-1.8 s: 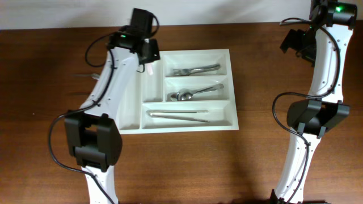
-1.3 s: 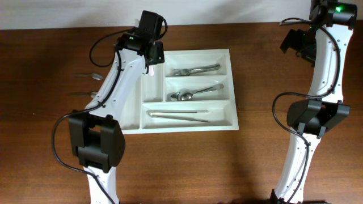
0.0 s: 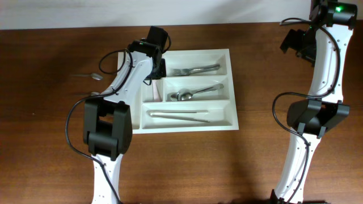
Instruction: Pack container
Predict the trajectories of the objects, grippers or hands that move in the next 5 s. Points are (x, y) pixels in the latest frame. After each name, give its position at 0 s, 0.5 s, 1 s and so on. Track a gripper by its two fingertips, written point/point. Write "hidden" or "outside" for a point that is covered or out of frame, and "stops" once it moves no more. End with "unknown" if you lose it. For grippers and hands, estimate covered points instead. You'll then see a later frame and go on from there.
small metal teaspoon: (87, 95) (87, 95) (87, 95) hidden (87, 95) (87, 95) (87, 95) (88, 95) (89, 94) (91, 94) (82, 78)
robot's left gripper: (149, 75)/(154, 75) (140, 56)/(159, 54) (84, 77)/(102, 61) (95, 100)/(103, 79) (92, 101)/(97, 80) (86, 106)/(89, 85) (88, 103)/(91, 84) (89, 105)/(92, 88) (91, 97)/(91, 96) (92, 100)/(93, 99) (80, 82)/(80, 81)

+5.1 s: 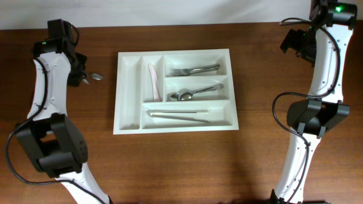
small metal teaspoon: (78, 71) (102, 71) (113, 77) (123, 84) (134, 91) stops
robot's left gripper: (77, 76)/(77, 76) (101, 72)/(101, 72) (114, 74)/(114, 74) (130, 88)/(130, 88) (126, 94)/(140, 92) (125, 88)/(140, 86) (125, 80)/(139, 78) (89, 65)/(103, 50) (89, 82)/(96, 66) (90, 81)/(96, 63) (87, 78)/(89, 74)

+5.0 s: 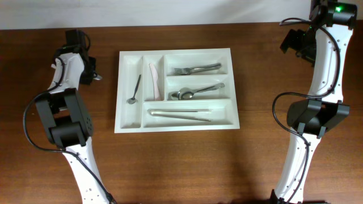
small metal teaspoon: (90, 75) (88, 77) (90, 78) (82, 54) (87, 62) (115, 71) (122, 75) (129, 78) (136, 81) stops
robot's left gripper: (87, 78)/(89, 74) (87, 80)/(87, 79) (91, 79)/(91, 79) (82, 55)/(83, 55) (89, 64)/(90, 64) (116, 73)/(117, 73) (125, 78)/(126, 78) (132, 78)/(133, 78) (127, 84)/(138, 84) (126, 84)/(141, 84) (122, 69)/(141, 68)

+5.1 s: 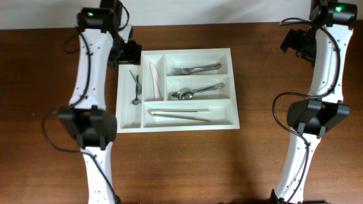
robot's left gripper: (118, 63)/(140, 63) (81, 53)/(113, 49) stops
robot's right gripper: (285, 51)/(311, 64) (285, 51)/(311, 64) (285, 51)/(311, 64) (285, 51)/(311, 64) (304, 32)/(332, 48) (355, 6)/outside (333, 12)/(362, 39) (325, 50)/(352, 72) (274, 100)/(305, 106) (266, 118)/(294, 123) (260, 124)/(288, 127)

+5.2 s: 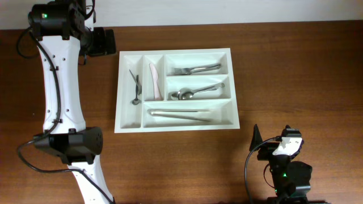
robot's left gripper: (80, 53)/(113, 49) (80, 53)/(113, 49) (80, 53)/(113, 49) (81, 53)/(113, 49) (80, 53)/(113, 49) (80, 53)/(113, 49) (82, 32)/(114, 26) (70, 32)/(105, 21) (53, 22)/(91, 7) (55, 47)/(91, 33) (69, 94)/(102, 84)

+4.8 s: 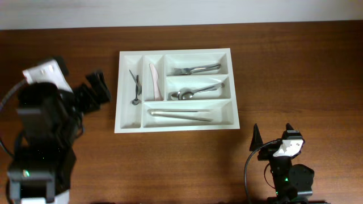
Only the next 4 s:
robot's left gripper: (64, 79)/(98, 67) (76, 112)/(108, 104) (79, 125)/(113, 122) (86, 128)/(118, 125) (90, 130)/(121, 129) stops

